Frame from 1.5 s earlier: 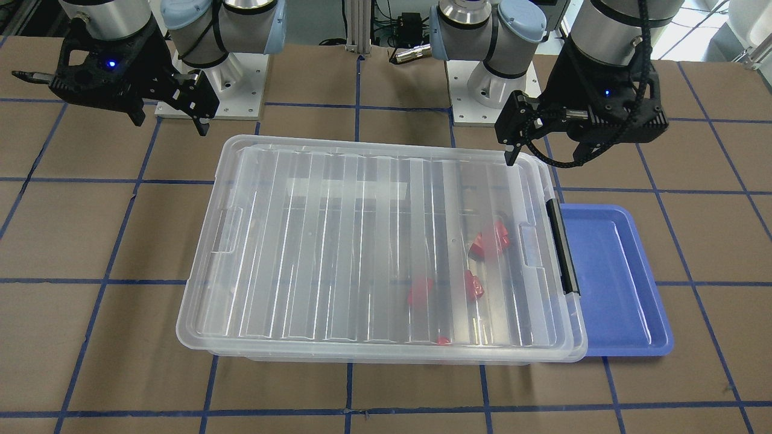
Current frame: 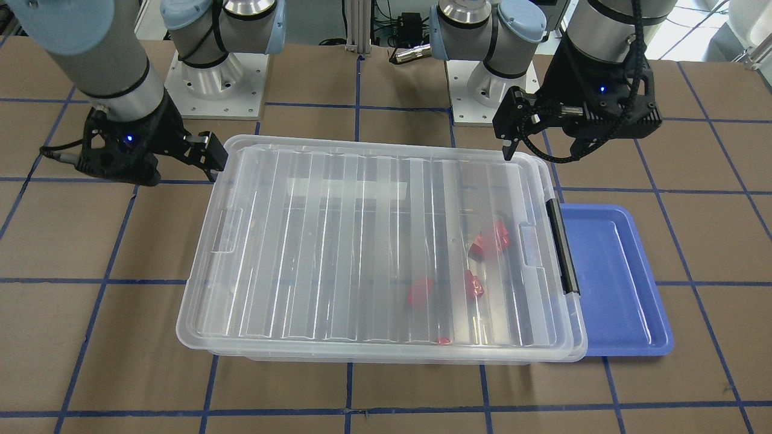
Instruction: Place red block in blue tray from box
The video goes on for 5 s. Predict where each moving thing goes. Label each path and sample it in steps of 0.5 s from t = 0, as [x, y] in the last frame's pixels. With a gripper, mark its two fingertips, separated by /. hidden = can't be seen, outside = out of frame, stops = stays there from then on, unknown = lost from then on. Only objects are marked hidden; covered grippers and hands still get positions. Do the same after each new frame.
clear plastic box lid: [381, 247] [381, 247] [381, 247] [372, 247] [360, 247] [346, 247] [327, 246] [310, 245] [294, 244] [278, 243] [260, 242]
robot's left gripper: [570, 157]/[509, 156] [572, 155]/[510, 155] [572, 155]/[510, 155] [572, 157]/[510, 157] [573, 154]/[511, 153] [572, 154]/[510, 154] [572, 154]/[510, 153] [566, 157]/[505, 157] [553, 164]/[492, 163] [550, 169]/[490, 168] [541, 201]/[484, 200]
robot's right gripper: [213, 175]/[157, 166] [219, 201]/[166, 192] [221, 219]/[169, 211] [211, 228]/[159, 219] [194, 230]/[140, 220] [190, 229]/[136, 219] [168, 227]/[111, 218] [153, 225]/[95, 217] [138, 223]/[79, 215] [119, 221]/[58, 214] [97, 216]/[35, 213]

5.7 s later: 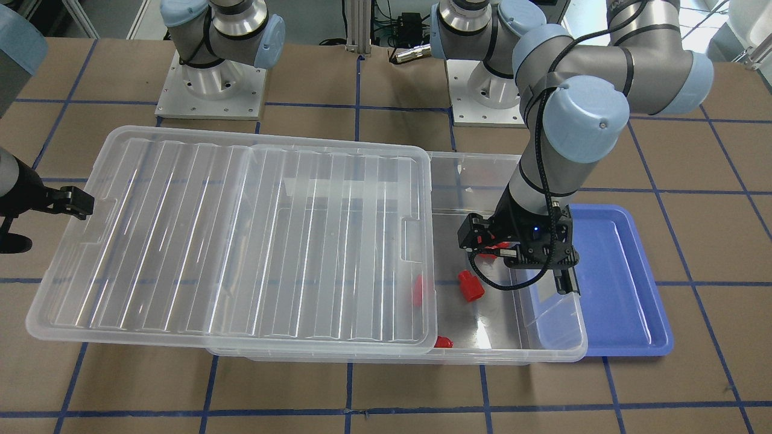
red block: [472, 286] [472, 286] [472, 286] [472, 286] [472, 286] [480, 284] [507, 272] [533, 261] [588, 262] [632, 272] [621, 279]
robot's left gripper: [524, 255]/[472, 254] [515, 270]/[466, 270] [505, 280]/[459, 281] [496, 285]/[453, 286] [492, 288]/[451, 289] [485, 291]/[460, 291] [493, 290]/[477, 291] [515, 260]/[496, 259] [614, 258]/[594, 255] [644, 285]/[627, 281] [623, 293]/[607, 289]
robot's right gripper: [81, 214]/[19, 211] [76, 211]/[12, 207] [79, 200]/[16, 193] [76, 171]/[10, 163] [80, 163]/[14, 155] [82, 166]/[17, 158] [84, 168]/[20, 160] [89, 170]/[27, 163] [70, 187]/[11, 177] [60, 203]/[3, 192] [67, 207]/[11, 197]

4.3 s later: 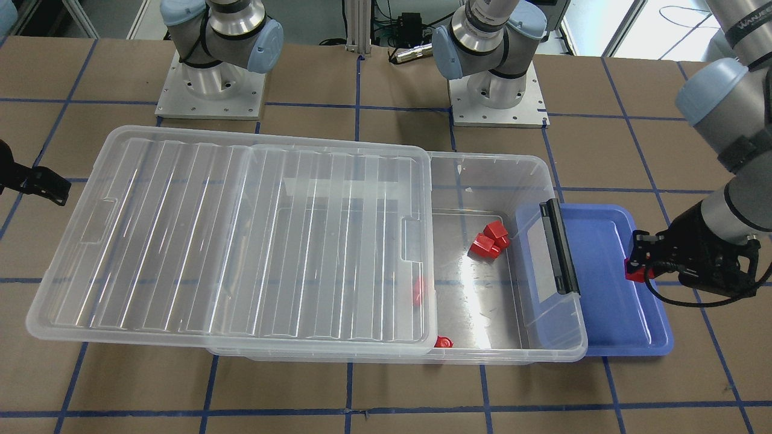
clear plastic box lid: [235, 241] [236, 241] [238, 241] [239, 241] [269, 243] [301, 244] [333, 246] [351, 246] [367, 247] [381, 247] [381, 247]
red block: [636, 269] [625, 276] [615, 283] [605, 290] stops
robot's left gripper: [645, 272]/[626, 268] [628, 292]/[612, 288] [630, 293]/[604, 287] [646, 269]/[598, 259] [605, 207]/[550, 204] [569, 178]/[513, 178] [561, 175]/[507, 176] [560, 177]/[505, 178] [553, 180]/[496, 181] [560, 187]/[502, 189] [558, 188]/[499, 189]
robot's right gripper: [62, 199]/[4, 189] [63, 205]/[7, 195] [71, 209]/[15, 200] [74, 213]/[19, 204] [90, 216]/[35, 206] [124, 219]/[69, 209] [160, 222]/[107, 211] [182, 222]/[130, 211] [194, 222]/[143, 211] [197, 221]/[146, 211] [181, 198]/[124, 187]

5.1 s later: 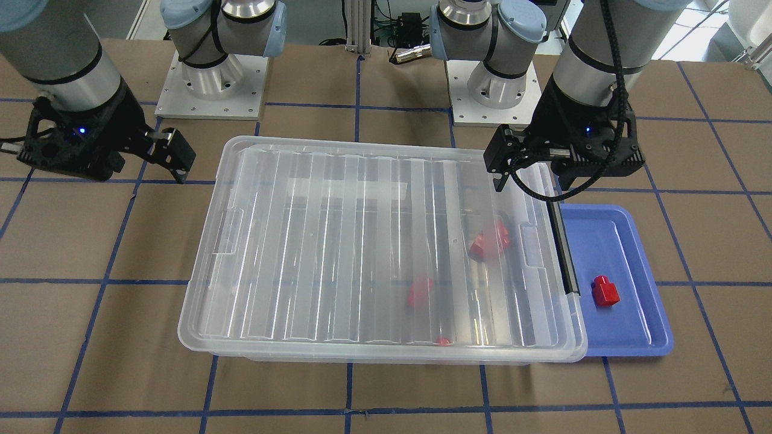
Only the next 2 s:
robot's left gripper: [559, 187]/[499, 187] [557, 182]/[497, 181] [558, 181]/[498, 178] [556, 178]/[497, 176] [557, 174]/[497, 172]
robot's right gripper: [182, 181]/[124, 170] [202, 136]/[142, 127] [200, 137]/[140, 129] [197, 133]/[137, 124] [197, 129]/[136, 121]

